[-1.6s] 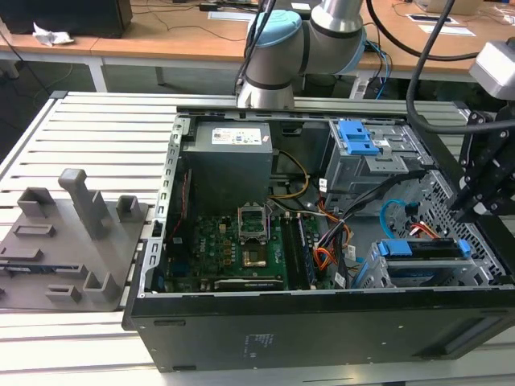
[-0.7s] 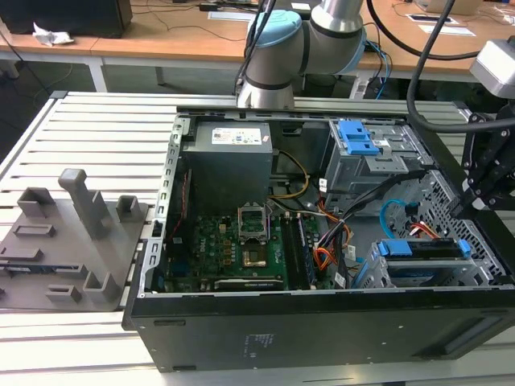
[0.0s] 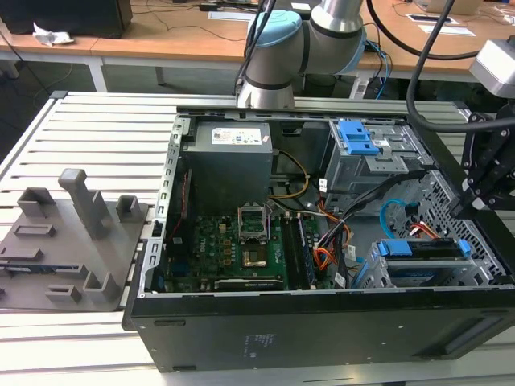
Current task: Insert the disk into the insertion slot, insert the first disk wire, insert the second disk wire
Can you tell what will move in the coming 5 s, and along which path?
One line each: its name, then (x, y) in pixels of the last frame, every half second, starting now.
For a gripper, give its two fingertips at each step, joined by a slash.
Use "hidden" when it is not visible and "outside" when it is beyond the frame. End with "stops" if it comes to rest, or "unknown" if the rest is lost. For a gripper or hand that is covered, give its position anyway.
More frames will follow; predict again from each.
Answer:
gripper: (461, 211)/(461, 212) (456, 211)/(457, 212) (447, 209)/(447, 210) (435, 203)/(435, 203) (430, 203)/(430, 203) (430, 203)/(430, 203) (426, 197)/(433, 210) (416, 192)/(424, 205) (405, 199)/(413, 212) (404, 201)/(413, 214) (407, 206)/(410, 210)

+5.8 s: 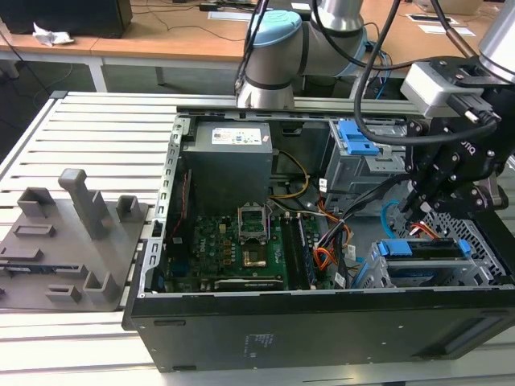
blue SATA cable: (395, 217) (398, 220) (399, 222) (399, 223) (402, 223) (405, 223) stops
gripper: (410, 212)/(413, 216) (415, 221)/(418, 225) (415, 226)/(417, 231) (414, 228)/(416, 232) (418, 230)/(420, 234) (423, 231)/(425, 235) (425, 233)/(427, 237) (425, 235)/(427, 240) (424, 237)/(426, 241) (424, 233)/(429, 243) (438, 214)/(443, 224)

